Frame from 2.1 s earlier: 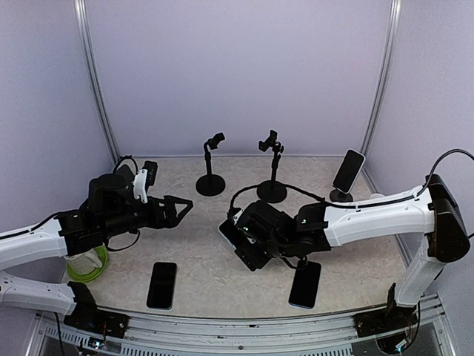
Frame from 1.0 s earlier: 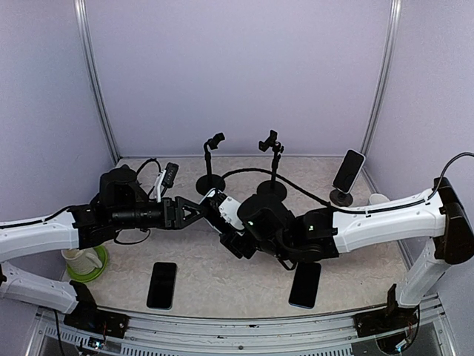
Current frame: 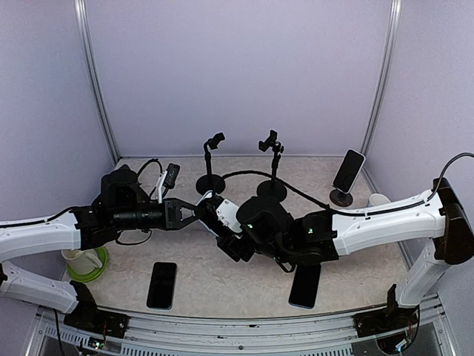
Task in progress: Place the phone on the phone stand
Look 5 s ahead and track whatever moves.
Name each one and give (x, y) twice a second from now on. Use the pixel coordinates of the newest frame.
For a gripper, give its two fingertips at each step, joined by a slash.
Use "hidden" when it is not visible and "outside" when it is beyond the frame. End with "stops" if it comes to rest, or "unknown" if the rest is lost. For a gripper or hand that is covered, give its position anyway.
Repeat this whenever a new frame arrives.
phone with pale case: (216, 216) (203, 213) (188, 208) (156, 188) (141, 173) (134, 162) (128, 163) (127, 165) (126, 167) stops
robot's left gripper: (202, 212)/(203, 211) (196, 218)/(198, 218) (169, 199)/(171, 199) (143, 182)/(145, 182) (128, 167)/(130, 168) (125, 156)/(127, 157) (117, 155)/(118, 156) (117, 157)/(118, 158) (114, 158)/(116, 159) (114, 158)/(116, 159) (115, 162)/(117, 163)
robot's right gripper: (218, 239)/(236, 215) (215, 236)/(242, 207) (228, 230)/(255, 201) (244, 221)/(271, 193) (250, 226)/(276, 198) (252, 232)/(276, 203) (252, 237)/(275, 208) stops

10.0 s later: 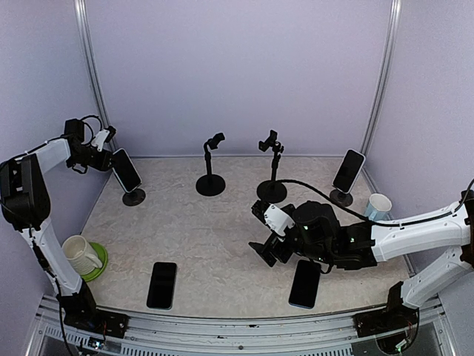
robot's left gripper: (113, 161)/(118, 163) (112, 161)/(119, 164) (105, 164)/(123, 170) (97, 148)/(120, 155) (124, 150)/(150, 154) (143, 172)/(166, 169) (165, 170)/(189, 166) (187, 154)/(207, 145) (202, 149)/(218, 140) (206, 148)/(218, 141) (206, 148)/(216, 142)
robot's right gripper: (251, 243)/(272, 215) (251, 243)/(272, 215) (251, 243)/(272, 215) (251, 244)/(272, 215) (263, 231)/(287, 208) (272, 223)/(296, 203) stops

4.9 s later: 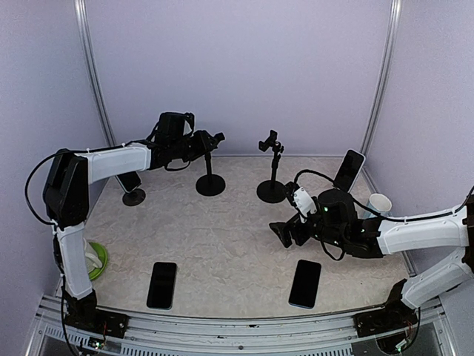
black clamp phone stand: (211, 170) (211, 170) (210, 172) (208, 182) (216, 193) (218, 195) (215, 195) stops
robot's left gripper: (206, 148)/(216, 142) (210, 146)/(216, 142) (208, 144)/(213, 141) (203, 154)/(208, 153) (212, 168)/(215, 169) (209, 166)/(214, 168) (199, 162)/(206, 165) (178, 140)/(199, 146) (151, 148)/(171, 148) (151, 189)/(175, 179) (151, 242)/(180, 235)

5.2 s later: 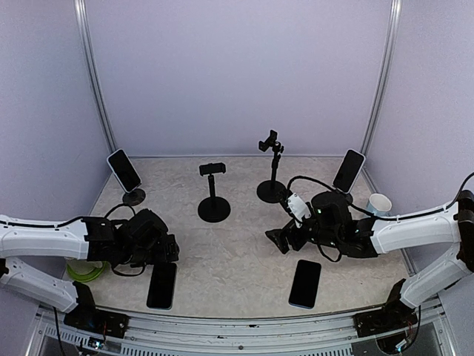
black phone: (161, 286) (161, 286) (161, 286) (162, 286) (164, 286) (177, 284) (199, 276) (220, 270) (226, 269) (228, 267) (229, 265)
robot's left gripper: (148, 254)/(178, 249) (146, 273)/(176, 269) (151, 273)/(178, 271) (152, 273)/(178, 273) (153, 273)/(177, 274) (171, 266)/(193, 270) (199, 248)/(222, 254) (215, 246)/(237, 257) (222, 245)/(244, 259) (223, 243)/(246, 257) (220, 238)/(250, 256)
robot's right gripper: (267, 233)/(289, 213) (267, 233)/(289, 213) (267, 233)/(289, 213) (267, 233)/(289, 213) (267, 233)/(289, 213) (258, 237)/(277, 217) (242, 242)/(261, 229) (237, 244)/(255, 238) (234, 250)/(244, 249) (232, 252)/(235, 251) (232, 251)/(233, 251)

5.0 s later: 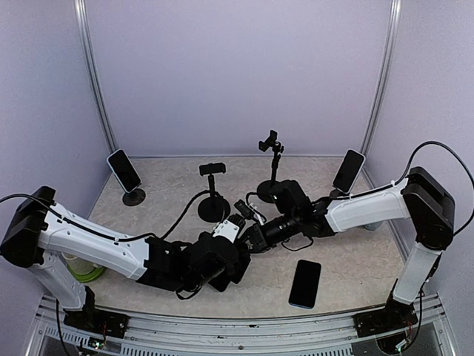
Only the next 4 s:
black phone: (229, 266) (232, 249) (234, 251) (235, 258) (233, 264) (234, 263) stops
robot's left gripper: (221, 240)/(249, 257) (197, 227)/(230, 243) (186, 215)/(210, 232) (214, 239)/(227, 260) (223, 249)/(229, 264) (228, 261)/(228, 262) stops
robot's right gripper: (232, 251)/(233, 251) (236, 238)/(237, 237) (244, 238)/(245, 237) (239, 250)/(239, 248) (239, 254)/(238, 252) (239, 254)/(238, 249) (234, 254)/(231, 239) (230, 256)/(228, 245) (229, 255)/(228, 253)

